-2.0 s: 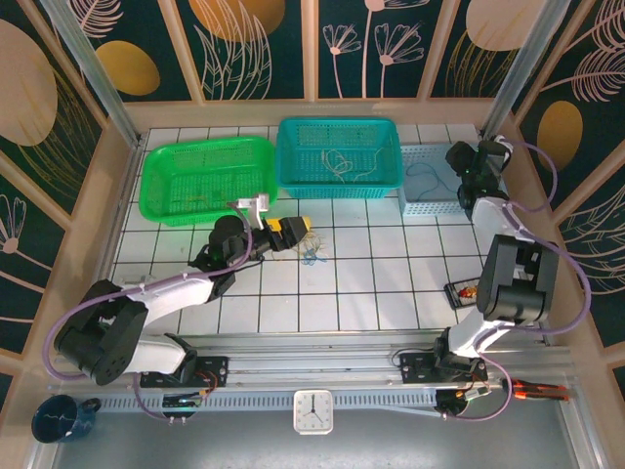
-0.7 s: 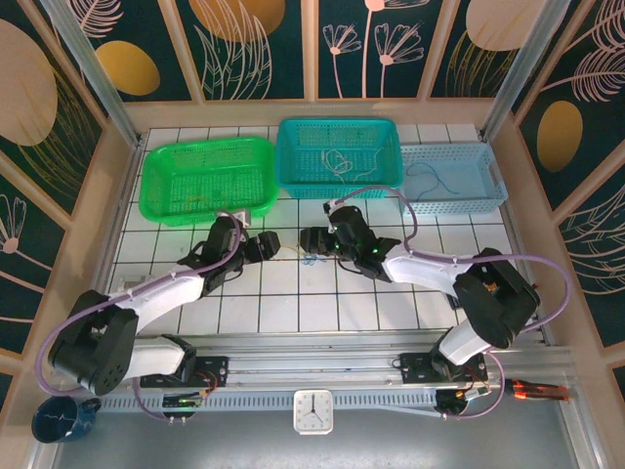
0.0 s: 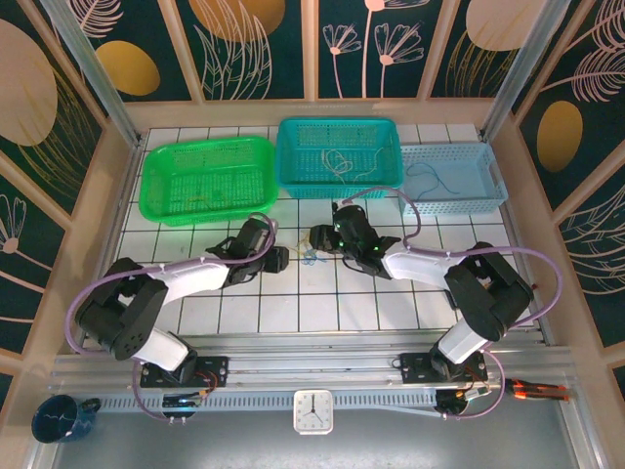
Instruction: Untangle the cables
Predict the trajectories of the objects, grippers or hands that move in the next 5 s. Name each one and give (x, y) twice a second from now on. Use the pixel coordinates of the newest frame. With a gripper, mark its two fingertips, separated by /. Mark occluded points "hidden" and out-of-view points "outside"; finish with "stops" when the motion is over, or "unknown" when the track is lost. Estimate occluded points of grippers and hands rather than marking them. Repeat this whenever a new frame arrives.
yellow cable: (302, 245) (302, 245) (301, 244) (300, 241) (302, 228) (277, 179) (237, 162) (210, 187) (211, 194) stops
robot's left gripper: (269, 254)/(284, 255) (275, 253)/(286, 255) (281, 254)/(282, 254) (288, 234)/(288, 234) (299, 204)/(299, 204) (278, 160)/(278, 160) (226, 136)/(226, 136) (200, 150)/(201, 150) (181, 155)/(214, 144) (196, 168)/(225, 158) (246, 213)/(271, 206)
robot's right gripper: (314, 233)/(330, 234) (317, 233)/(332, 234) (311, 230)/(325, 232) (305, 235)/(316, 237) (308, 242)/(319, 245) (310, 245)/(321, 247) (309, 245)/(321, 247) (299, 227)/(317, 231) (305, 220)/(323, 222) (310, 228)/(329, 228) (318, 242)/(335, 242)

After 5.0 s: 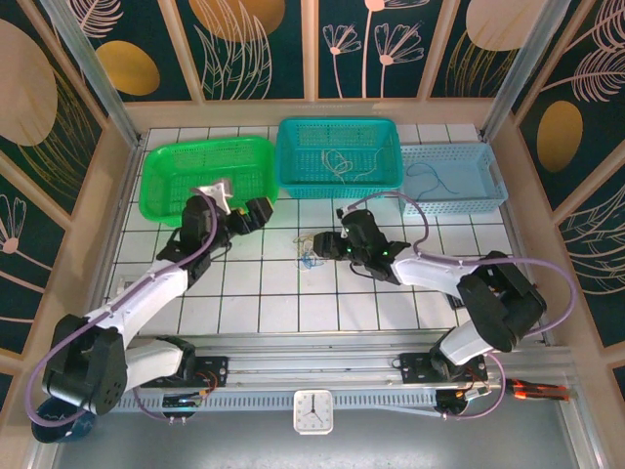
blue cable: (310, 259) (310, 259) (310, 259) (316, 259) (323, 259) stops
robot's left gripper: (242, 210)/(267, 202) (268, 235)/(294, 227) (265, 236)/(292, 229) (263, 235)/(291, 228) (274, 236)/(301, 232) (284, 244)/(304, 244) (289, 246)/(304, 252) (297, 246)/(310, 254) (300, 251)/(309, 257) (302, 250)/(307, 253) (309, 245)/(309, 245)
robot's right gripper: (317, 241)/(335, 241) (321, 250)/(337, 249) (306, 243)/(323, 244) (314, 241)/(315, 241) (326, 245)/(328, 246) stops

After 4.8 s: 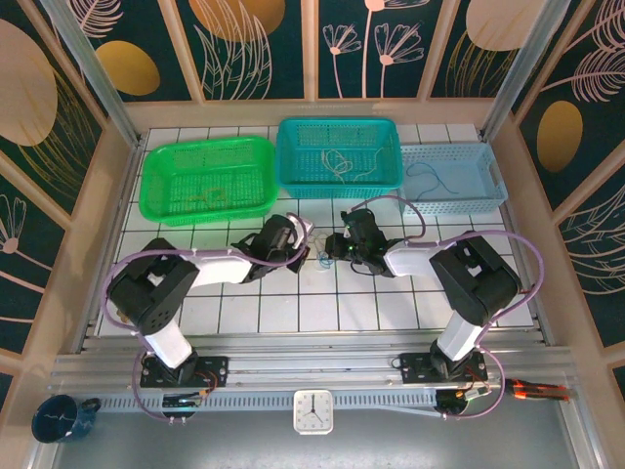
yellow cable: (315, 245) (319, 243) (316, 237) (314, 229) (312, 223) (309, 209) (262, 201) (216, 192) stops
robot's left gripper: (306, 249)/(306, 249) (317, 247)/(317, 247) (314, 239)/(314, 239) (314, 228)/(314, 228) (315, 216)/(315, 216) (312, 209)/(312, 209) (248, 164)/(248, 164) (208, 173)/(212, 169) (192, 164)/(213, 148) (207, 180)/(226, 166) (265, 231)/(287, 224)
robot's right gripper: (328, 245)/(330, 245) (328, 244)/(330, 245) (326, 244)/(332, 245) (321, 228)/(335, 229) (314, 235)/(328, 232) (306, 235)/(319, 231) (313, 232)/(327, 230) (333, 220)/(347, 222) (334, 222)/(347, 224) (326, 226)/(339, 228) (323, 234)/(335, 235)

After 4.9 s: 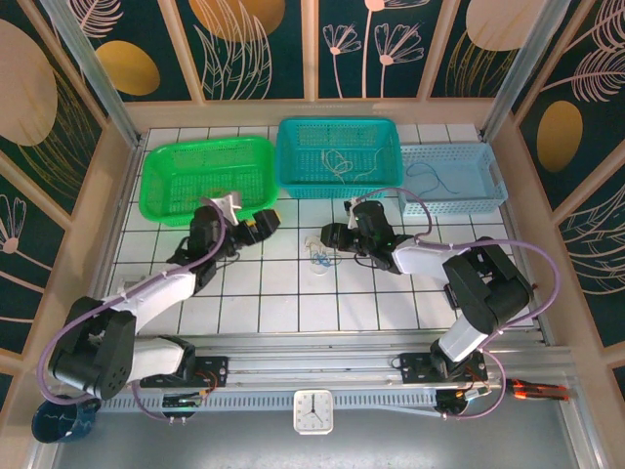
blue cable: (323, 259) (323, 259) (323, 259) (324, 258) (326, 254) (329, 250) (331, 245) (333, 241) (329, 242) stops
white cable: (317, 254) (317, 254) (317, 254) (318, 252) (320, 242) (322, 231) (322, 224) (315, 231) (310, 239) (307, 244) (306, 245)
yellow cable: (316, 247) (316, 247) (316, 247) (317, 246) (318, 241) (319, 235) (319, 232) (310, 237) (302, 245) (298, 250) (298, 251)
robot's left gripper: (256, 223)/(277, 214) (279, 244)/(304, 242) (293, 243)/(305, 246) (301, 243)/(310, 245) (306, 245)/(306, 245) (311, 231)/(311, 231) (315, 218)/(315, 218) (308, 226)/(308, 226) (291, 242)/(291, 242) (286, 253)/(286, 253) (286, 253)/(286, 253)
robot's right gripper: (323, 234)/(335, 235) (329, 226)/(341, 228) (332, 230)/(344, 232) (328, 233)/(339, 234) (322, 238)/(334, 239) (317, 245)/(329, 246) (324, 251)/(332, 252) (333, 250)/(335, 250) (336, 233)/(347, 235) (333, 229)/(344, 231) (333, 228)/(343, 229)

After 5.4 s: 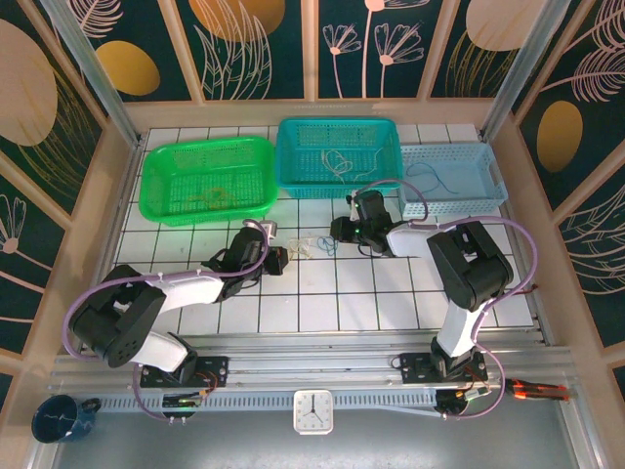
blue cable: (328, 244) (354, 216) (380, 187) (387, 176) (366, 192) (345, 208) (331, 218) (330, 219) (332, 220) (339, 235) (343, 244)
robot's left gripper: (286, 254)/(286, 254) (285, 256)/(285, 256) (282, 262)/(282, 262) (279, 263)/(283, 263) (268, 246)/(295, 246) (293, 218)/(309, 221) (309, 220)/(317, 221) (314, 218)/(318, 219) (313, 213)/(313, 213) (300, 204)/(300, 204) (302, 206)/(302, 206)
robot's right gripper: (333, 229)/(340, 229) (345, 214)/(345, 214) (401, 166)/(401, 167) (409, 159)/(409, 159) (375, 181)/(375, 181) (352, 198)/(352, 198) (341, 202)/(341, 202) (339, 203)/(339, 203) (351, 212)/(351, 212) (357, 220)/(357, 221) (356, 218)/(356, 218)

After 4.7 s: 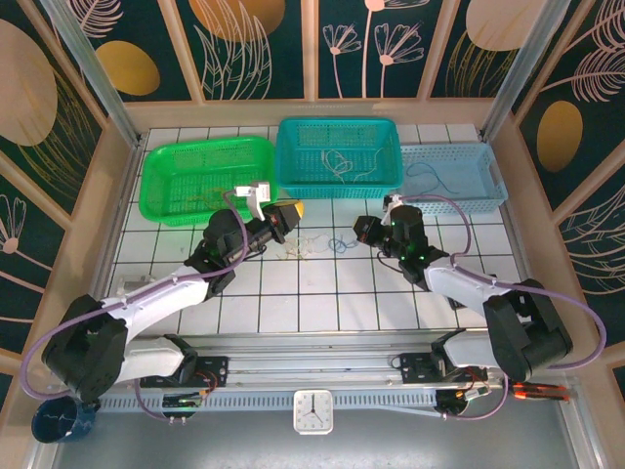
blue cable: (342, 244) (344, 244) (345, 243) (343, 236) (340, 227) (336, 221) (330, 221) (325, 224) (321, 224) (306, 211) (307, 210)
robot's left gripper: (301, 204)/(301, 204) (298, 209)/(307, 211) (286, 212)/(310, 215) (277, 211)/(304, 213) (301, 211)/(320, 216) (312, 220)/(322, 222) (314, 218)/(315, 218) (313, 219)/(317, 219) (311, 215)/(311, 215) (289, 207)/(289, 207) (287, 205)/(287, 205)
robot's right gripper: (356, 222)/(356, 222) (356, 215)/(362, 217) (358, 233)/(373, 238) (365, 234)/(365, 234) (359, 208)/(360, 208) (348, 206)/(348, 206) (343, 205)/(343, 205) (337, 208)/(337, 208) (334, 207)/(342, 207) (330, 213)/(345, 216) (305, 216)/(317, 218)

